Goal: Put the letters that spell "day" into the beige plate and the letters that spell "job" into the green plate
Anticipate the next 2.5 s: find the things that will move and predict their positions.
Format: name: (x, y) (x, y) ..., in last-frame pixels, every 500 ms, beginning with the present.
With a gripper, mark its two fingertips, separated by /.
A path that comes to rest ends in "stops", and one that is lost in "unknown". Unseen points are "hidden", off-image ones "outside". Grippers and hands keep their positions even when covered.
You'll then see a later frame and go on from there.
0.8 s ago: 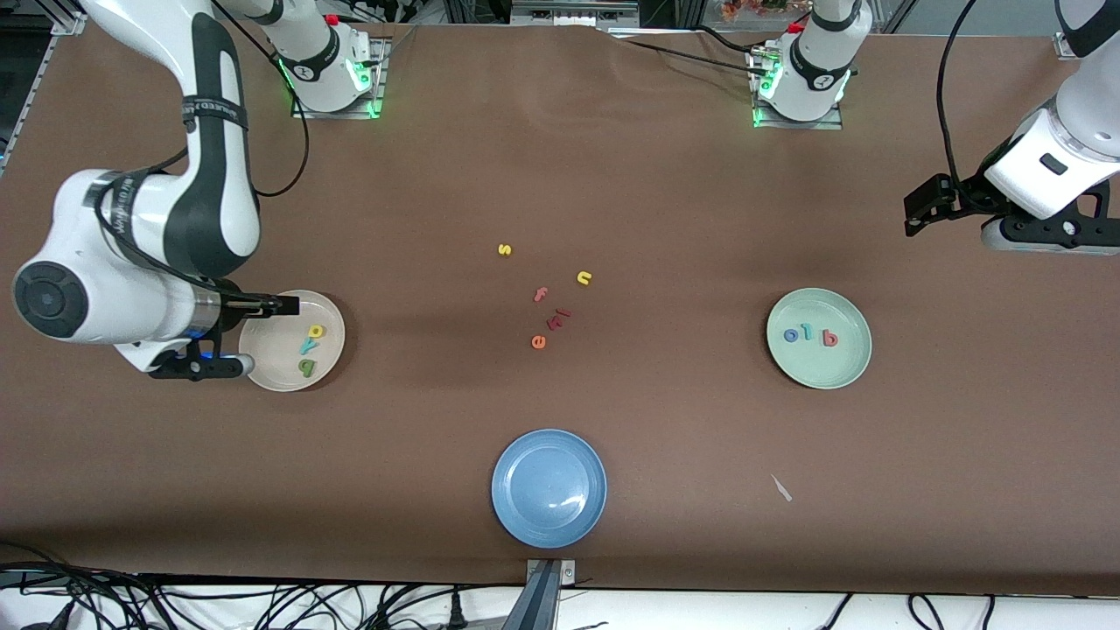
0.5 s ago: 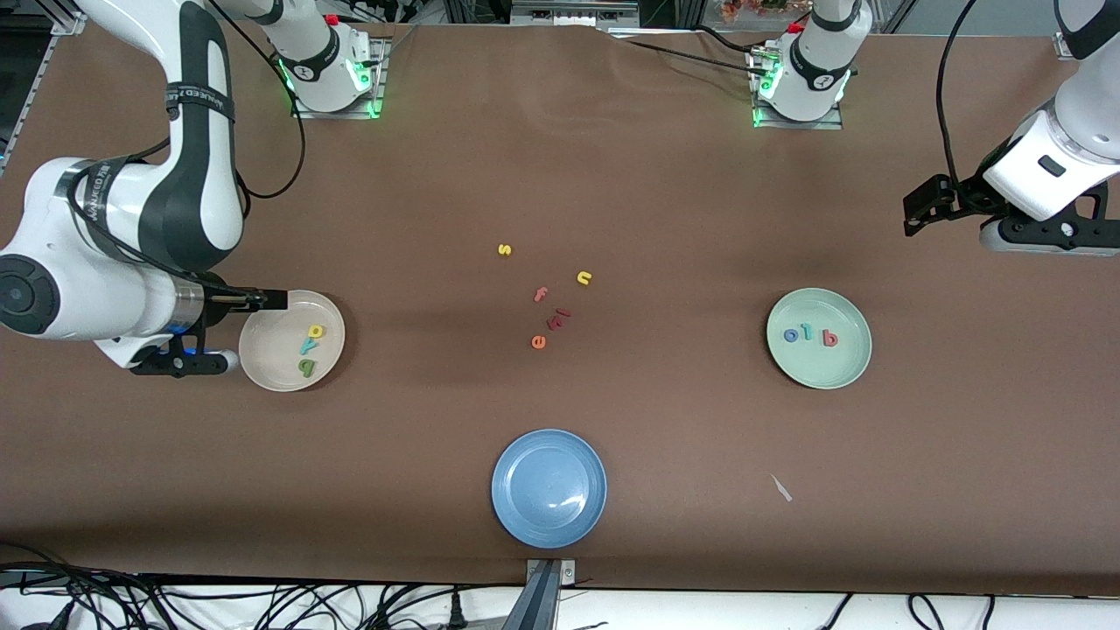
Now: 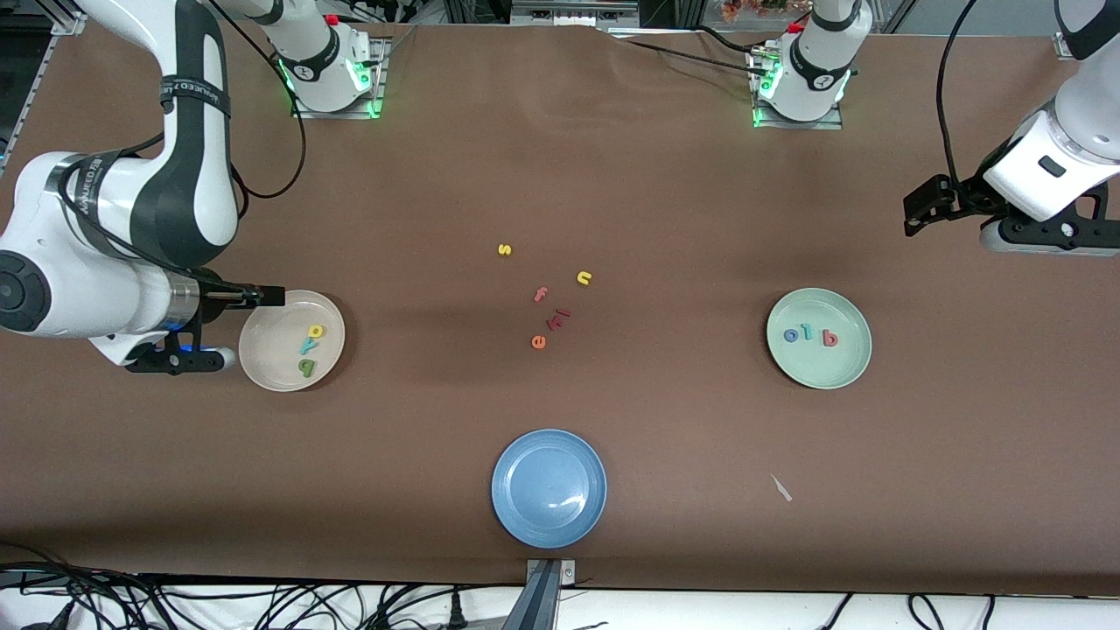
robot's right gripper: (225, 297)/(280, 296) (214, 289)/(273, 285) (181, 268)/(243, 263) (142, 232)/(205, 229) (114, 214)/(178, 213) (110, 214)/(174, 214)

